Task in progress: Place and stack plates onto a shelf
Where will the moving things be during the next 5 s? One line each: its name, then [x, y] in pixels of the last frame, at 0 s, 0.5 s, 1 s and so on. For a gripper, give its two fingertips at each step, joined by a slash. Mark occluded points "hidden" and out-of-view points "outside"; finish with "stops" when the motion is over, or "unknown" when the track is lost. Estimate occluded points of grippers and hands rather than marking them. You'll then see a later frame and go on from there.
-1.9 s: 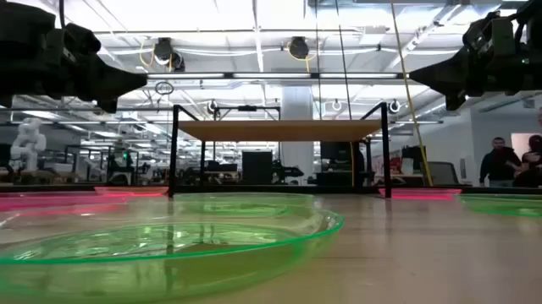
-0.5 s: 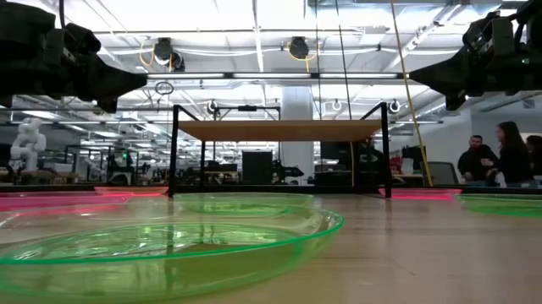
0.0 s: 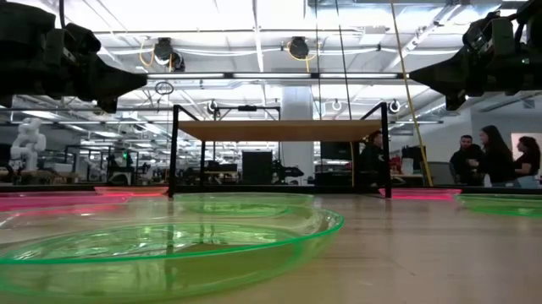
robot's right gripper: [411, 87]/[411, 88] [411, 87]/[411, 88] [411, 87]/[411, 88] [411, 87]/[411, 88] [411, 87]/[411, 88] [413, 59]/[412, 59] [404, 70]/[404, 70] [391, 60]/[392, 62] [408, 121]/[408, 120] [416, 160]/[418, 154] [416, 165]/[418, 158]

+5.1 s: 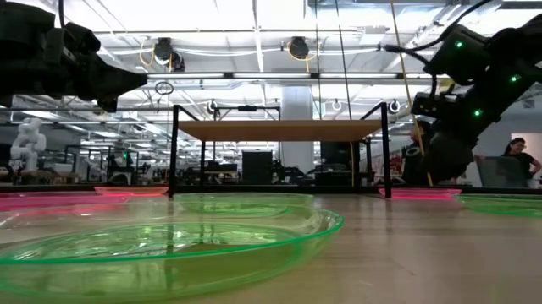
pink translucent plate: [420, 193] [420, 193] [420, 193] [423, 182] [427, 170] [430, 159] [403, 115] [361, 72] [296, 81] [256, 104] [250, 114]
robot's right gripper: [416, 169]/[419, 162] [420, 181]/[423, 173] [423, 190]/[426, 183] [425, 187]/[425, 186] [416, 167]/[416, 167] [409, 133]/[409, 133] [395, 83]/[395, 83] [347, 48]/[347, 48] [281, 61]/[281, 61] [248, 98]/[248, 98] [240, 115]/[240, 115]

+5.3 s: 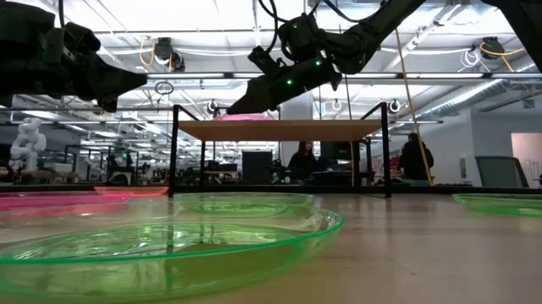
robot's left gripper: [146, 82]/[146, 81] [146, 82]/[146, 81] [146, 82]/[146, 82] [146, 82]/[146, 82] [147, 81]/[146, 80] [149, 60]/[149, 60] [153, 114]/[153, 114] [140, 148]/[144, 151] [128, 175]/[131, 181] [124, 186]/[126, 192] [130, 181]/[132, 187]
robot's right gripper: [234, 110]/[235, 110] [248, 62]/[250, 63] [350, 23]/[351, 26] [395, 27]/[394, 31] [395, 37]/[395, 41] stops

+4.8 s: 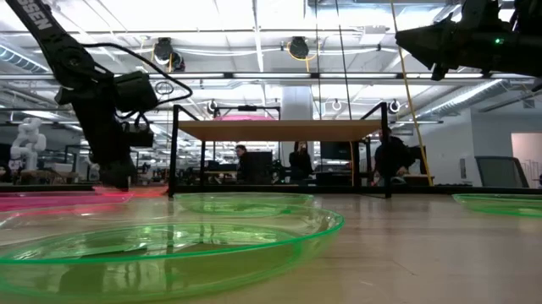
orange translucent plate: [130, 191] [130, 192] [130, 192] [126, 191] [122, 182] [132, 153] [172, 86] [219, 85] [242, 93] [245, 104] [248, 114]
robot's left gripper: [125, 186]/[128, 192] [132, 177]/[133, 183] [123, 191]/[124, 197] [123, 193]/[123, 196] [127, 188]/[127, 188] [144, 147]/[144, 147] [178, 82]/[178, 82] [221, 87]/[221, 87] [239, 106]/[239, 106] [245, 107]/[244, 110] [243, 107]/[242, 109]

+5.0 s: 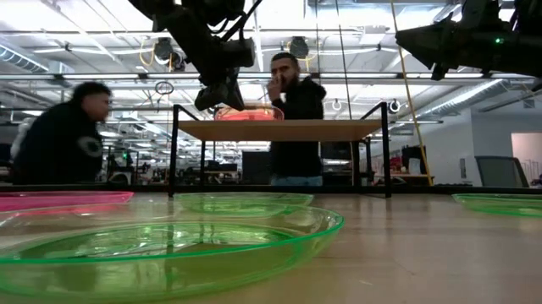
robot's left gripper: [243, 107]/[242, 109] [242, 107]/[240, 112] [235, 97]/[234, 103] [233, 86]/[232, 94] [204, 61]/[204, 59] [174, 67]/[169, 60] [164, 97]/[157, 92] [169, 77]/[163, 71] [172, 52]/[169, 46] [171, 58]/[166, 51] [170, 65]/[165, 58]
robot's right gripper: [395, 37]/[394, 41] [395, 37]/[395, 41] [395, 37]/[394, 41] [395, 37]/[394, 41] [395, 37]/[394, 41] [395, 40]/[394, 45] [394, 40]/[393, 46] [389, 32]/[388, 37] [369, 39]/[368, 44] [348, 46]/[346, 50] [338, 63]/[335, 68]

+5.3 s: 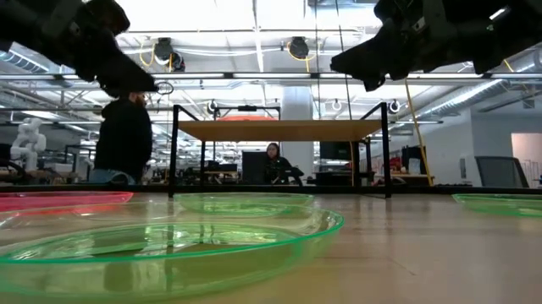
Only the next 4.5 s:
pink translucent plate: [56, 202] [56, 202] [56, 202] [56, 202] [61, 202] [67, 202] [74, 201] [66, 187] [66, 196] [63, 201]
robot's left gripper: [159, 91]/[154, 82] [114, 149]/[107, 145] [76, 150]/[67, 141] [7, 140]/outside outside [10, 191]/outside [19, 203]/outside [4, 210]/outside [6, 209]/outside [14, 181]/outside
robot's right gripper: [337, 61]/[334, 65] [366, 24]/[361, 28] [388, 28]/[383, 32] [387, 26]/[383, 30] [387, 26]/[383, 30] [387, 26]/[383, 30] [387, 24]/[383, 28] [387, 23]/[383, 28] [387, 23]/[383, 28] [381, 32]/[376, 37]

